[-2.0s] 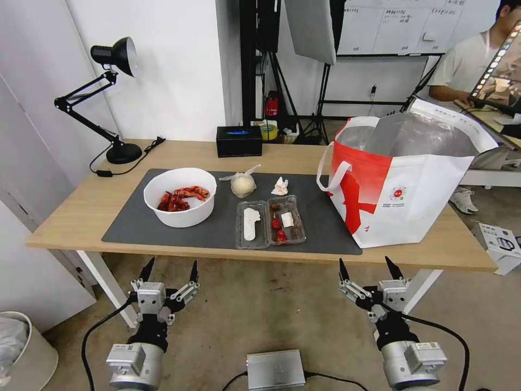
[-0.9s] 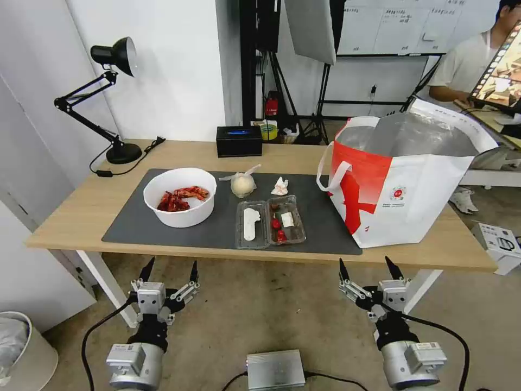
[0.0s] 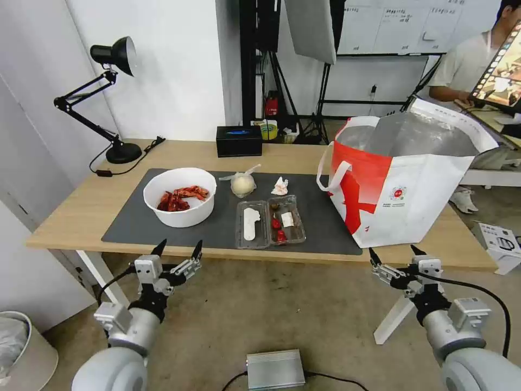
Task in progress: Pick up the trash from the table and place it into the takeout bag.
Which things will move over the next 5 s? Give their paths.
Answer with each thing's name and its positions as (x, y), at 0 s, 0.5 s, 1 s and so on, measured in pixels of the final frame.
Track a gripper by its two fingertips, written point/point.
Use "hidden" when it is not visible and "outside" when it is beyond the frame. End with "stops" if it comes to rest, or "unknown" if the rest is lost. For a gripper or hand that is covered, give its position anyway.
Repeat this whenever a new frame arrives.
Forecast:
robot's left gripper: (164, 242)/(201, 242) (171, 243)/(206, 244) (185, 242)/(216, 242) (215, 240)/(239, 231) (236, 246)/(259, 235) (258, 252)/(280, 237) (262, 255)/(285, 238) (260, 253)/(281, 236) (258, 250)/(279, 234) (253, 248)/(275, 232) (252, 247)/(274, 232)
robot's right gripper: (413, 248)/(371, 251) (413, 247)/(371, 249) (416, 247)/(373, 249) (417, 248)/(374, 250) (417, 250)/(374, 251) (421, 254)/(378, 254) (421, 256)/(378, 255) (419, 258)/(377, 256) (418, 258)/(377, 256) (415, 260)/(374, 258) (414, 262)/(374, 260)

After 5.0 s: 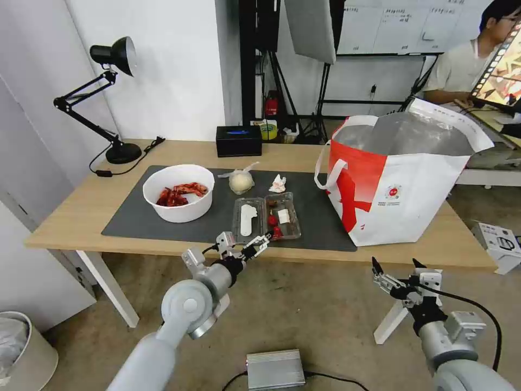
clear plastic clamshell box: (266, 218) (266, 218) (269, 218) (278, 213) (284, 215) stops
robot's left gripper: (252, 247)/(274, 232) (251, 243)/(272, 228) (251, 233)/(273, 220) (258, 222)/(281, 214) (268, 220)/(293, 217) (265, 216)/(285, 219) (273, 215)/(277, 216) (283, 215)/(284, 215) (282, 218)/(282, 218) stops
robot's right gripper: (414, 262)/(374, 260) (413, 263)/(372, 261) (412, 264)/(371, 262) (411, 265)/(371, 263) (411, 266)/(371, 264) (403, 262)/(366, 258) (378, 246)/(348, 237) (367, 235)/(344, 221) (346, 226)/(331, 208) (331, 217)/(319, 197) (318, 218)/(306, 198)

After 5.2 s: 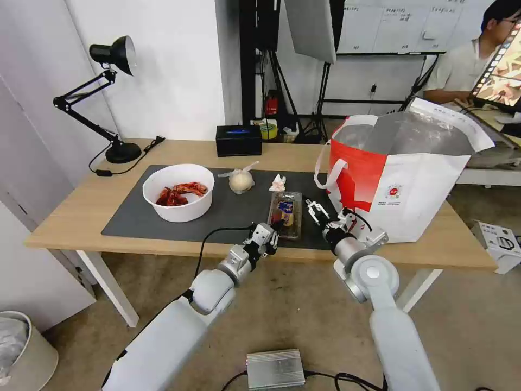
clear plastic clamshell box: (285, 215) (285, 215) (285, 215) (286, 215) (282, 215) (281, 214) (292, 211) (320, 194) (365, 158) (415, 126) (461, 96)
robot's left gripper: (284, 220)/(284, 221) (283, 221)/(283, 221) (285, 222)/(285, 222) (286, 221)/(286, 222) (263, 204)/(276, 211) (207, 207)/(238, 219) (186, 217)/(220, 227) (178, 226)/(213, 235) (180, 228)/(216, 237) stops
robot's right gripper: (315, 218)/(303, 198) (308, 219)/(295, 199) (302, 217)/(294, 207) (298, 212)/(297, 212) (294, 213)/(294, 213) (291, 209)/(291, 209) (297, 207)/(297, 207) (330, 185)/(329, 185) (386, 150)/(386, 150) (437, 121)/(437, 121) (482, 94)/(482, 94)

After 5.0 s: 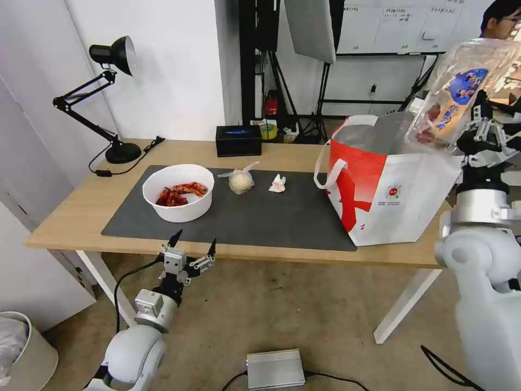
clear plastic clamshell box: (461, 96) (449, 109) (436, 120) (424, 126) hidden hidden hidden hidden hidden hidden hidden
robot's left gripper: (180, 231)/(216, 240) (179, 230)/(214, 239) (182, 234)/(216, 243) (186, 236)/(221, 245) (186, 236)/(220, 245) (186, 237)/(221, 245) (185, 235)/(220, 244) (178, 233)/(214, 240) (172, 233)/(208, 240) (169, 235)/(205, 241) (167, 237)/(203, 243)
robot's right gripper: (482, 94)/(482, 94) (482, 99)/(481, 99) (452, 123)/(452, 123) (441, 129)/(441, 126) (444, 138)/(441, 117) (436, 129)/(434, 99) (410, 139)/(390, 130) (403, 179)/(368, 176) (399, 212)/(360, 209) (382, 236)/(345, 234) (371, 245)/(335, 243)

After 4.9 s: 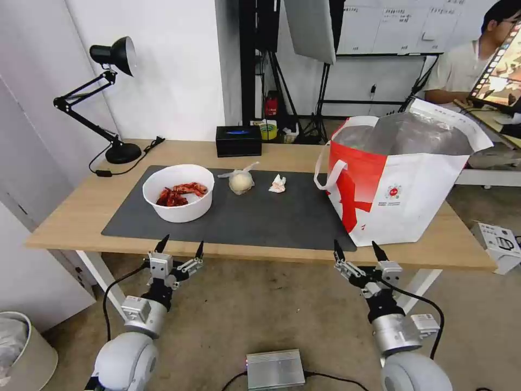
robot's left gripper: (167, 237)/(203, 242) (167, 239)/(203, 244) (170, 242)/(206, 247) (168, 244)/(205, 249) (165, 245)/(202, 249) (163, 248)/(200, 251) (159, 247)/(197, 250) (163, 248)/(199, 252) stops
robot's right gripper: (372, 244)/(335, 243) (370, 244)/(334, 243) (346, 226)/(313, 224) (323, 208)/(292, 208) (312, 189)/(283, 189) (305, 169)/(277, 170) (298, 169)/(271, 169) (298, 173)/(271, 174) (295, 176)/(269, 178) (287, 180)/(275, 180) (282, 183)/(282, 183)

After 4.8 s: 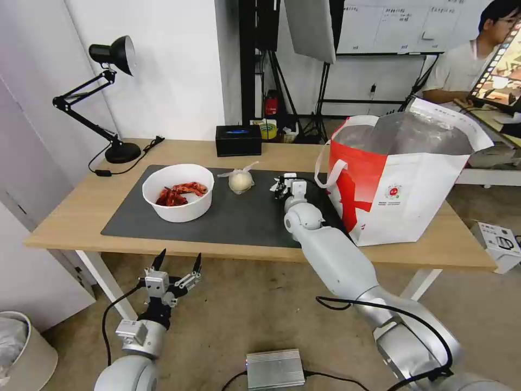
crumpled white tissue: (278, 184) (277, 185) (274, 178) (279, 171) (283, 164) (324, 136) (396, 97) (431, 97) (431, 116) (428, 129) (420, 147)
robot's right gripper: (284, 183)/(280, 183) (281, 183)/(281, 183) (278, 174)/(278, 174) (268, 168)/(268, 168) (278, 160)/(278, 160) (319, 135)/(319, 135) (415, 88)/(415, 88) (449, 80)/(449, 80) (442, 111)/(442, 111) (442, 118)/(442, 118) (445, 130)/(427, 125)

